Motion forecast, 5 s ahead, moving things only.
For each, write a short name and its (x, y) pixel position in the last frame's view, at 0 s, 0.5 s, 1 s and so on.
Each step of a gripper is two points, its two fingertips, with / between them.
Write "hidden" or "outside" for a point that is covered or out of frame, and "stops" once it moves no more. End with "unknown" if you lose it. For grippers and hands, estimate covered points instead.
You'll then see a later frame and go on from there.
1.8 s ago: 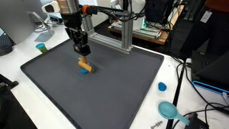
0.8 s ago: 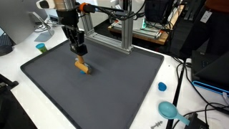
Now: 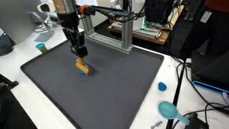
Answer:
wooden roller with black grip block: (82, 61) (81, 61) (81, 62) (82, 62) (81, 60) (80, 58) (79, 56) (78, 58) (80, 60) (82, 61) (83, 61)
gripper: (76, 49)/(81, 52) (75, 50)/(79, 53) (75, 50)/(80, 53) (76, 51)/(82, 54) (80, 49)/(85, 52) (80, 49)/(84, 52) (71, 42)/(76, 44) (73, 47)/(78, 50) (74, 48)/(79, 51) (76, 49)/(82, 52) (77, 50)/(82, 52)

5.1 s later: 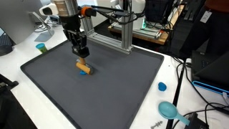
wooden roller with black grip block: (83, 61) (83, 59) (84, 58) (84, 57) (84, 60) (82, 63) (80, 64) (79, 66) (76, 68) (73, 55) (74, 50)
gripper: (77, 49)/(82, 52) (80, 49)/(85, 52) (78, 47)/(84, 50) (78, 46)/(84, 48) (78, 50)/(83, 53) (77, 51)/(82, 54) (74, 53)/(80, 56) (74, 54)/(79, 57) (72, 57)/(76, 60) (66, 44)/(73, 45) (72, 29)/(81, 29)

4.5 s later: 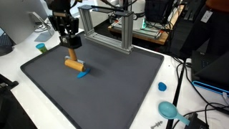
wooden roller with black grip block: (73, 54) (74, 49) (75, 44) (76, 42) (77, 45) (78, 47) (79, 51) (81, 55) (80, 58) (80, 61) (80, 60)
gripper: (66, 41)/(73, 43) (73, 29)/(82, 29) (73, 34)/(82, 34) (66, 31)/(77, 30) (64, 34)/(75, 31) (67, 37)/(76, 33) (72, 44)/(79, 40) (74, 48)/(81, 43) (72, 52)/(79, 48) stops

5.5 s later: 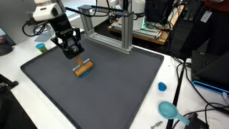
gripper: (71, 53)/(78, 49) (71, 54)/(78, 50) (71, 54)/(78, 50) (71, 54)/(78, 50) (70, 53)/(77, 50) (69, 52)/(76, 49) (68, 47)/(75, 43) (71, 47)/(78, 43) (72, 53)/(79, 49) stops

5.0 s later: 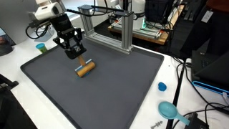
wooden roller with black grip block: (81, 60) (76, 47) (71, 34) (81, 13) (87, 13) (90, 15) (100, 17) (105, 17) (107, 17) (109, 17) (112, 15)
gripper: (74, 54)/(80, 50) (77, 56)/(83, 51) (62, 26)/(72, 23) outside outside (82, 2)/(91, 3) (94, 5)/(100, 6) (100, 5)/(106, 7) (102, 7)/(108, 8) (104, 6)/(110, 7) (108, 3)/(114, 4)

